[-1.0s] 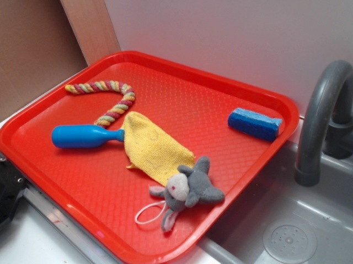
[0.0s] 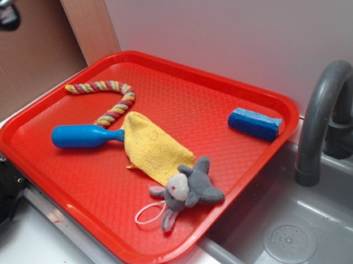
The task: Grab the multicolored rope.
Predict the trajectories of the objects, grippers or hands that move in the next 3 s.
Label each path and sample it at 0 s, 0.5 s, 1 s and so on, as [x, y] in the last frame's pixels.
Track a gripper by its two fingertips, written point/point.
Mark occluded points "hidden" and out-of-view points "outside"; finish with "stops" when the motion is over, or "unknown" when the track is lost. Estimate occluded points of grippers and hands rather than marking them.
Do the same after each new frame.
multicolored rope: [109, 97] [109, 97] [109, 97] [109, 97] [109, 97] [104, 99] [90, 89]
blue plastic bottle: [84, 136] [84, 136] [84, 136] [84, 136] [84, 136] [84, 138] [83, 149]
robot's right gripper: outside/[1, 25] [21, 48]/[59, 39] [69, 63]/[106, 56] [95, 87]/[126, 80] [100, 101]/[129, 96] [111, 103]/[129, 101] [101, 95]/[114, 94]

